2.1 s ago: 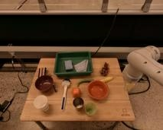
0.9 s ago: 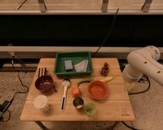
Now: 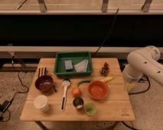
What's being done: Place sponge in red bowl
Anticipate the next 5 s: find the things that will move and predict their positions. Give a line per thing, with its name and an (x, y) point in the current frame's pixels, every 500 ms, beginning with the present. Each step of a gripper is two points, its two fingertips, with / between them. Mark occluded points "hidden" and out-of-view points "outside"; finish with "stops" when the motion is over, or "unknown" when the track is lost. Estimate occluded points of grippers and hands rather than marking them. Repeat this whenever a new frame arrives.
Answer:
robot's right gripper: (125, 92)/(121, 77) (125, 92)/(121, 77) (121, 86)/(116, 72) (109, 74)/(103, 62) (99, 73)/(92, 61) (91, 72)/(83, 61) (87, 71)/(79, 61) (87, 71)/(78, 61) (89, 68)/(80, 58) (85, 62)/(76, 54) (76, 63)/(67, 56)

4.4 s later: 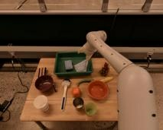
blue-gray sponge: (69, 65) (69, 65) (69, 65) (69, 65) (69, 65) (69, 65) (70, 65) (71, 65) (71, 64) (71, 62) (71, 59)
robot's right gripper: (87, 63)/(78, 54) (78, 63)/(69, 56) (74, 64)/(64, 58) (74, 65)/(64, 61) (74, 67)/(64, 64) (73, 69)/(62, 67) (74, 69)/(63, 68) (73, 67)/(68, 67) (71, 66)/(70, 66) (70, 64)/(69, 64) (70, 62)/(69, 62)

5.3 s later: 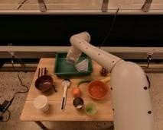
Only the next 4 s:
blue-gray sponge: (72, 58) (73, 63) (79, 67) (82, 68) (84, 69) (86, 70) (88, 78) (92, 87) (96, 90)
robot's right gripper: (71, 62)/(70, 62) (73, 65)/(72, 65) (78, 69)/(77, 68) (83, 70)/(83, 70) (86, 72)/(85, 71) (86, 72)/(85, 71) (88, 79)/(87, 78) (93, 90)/(88, 88) (103, 95)/(90, 87)

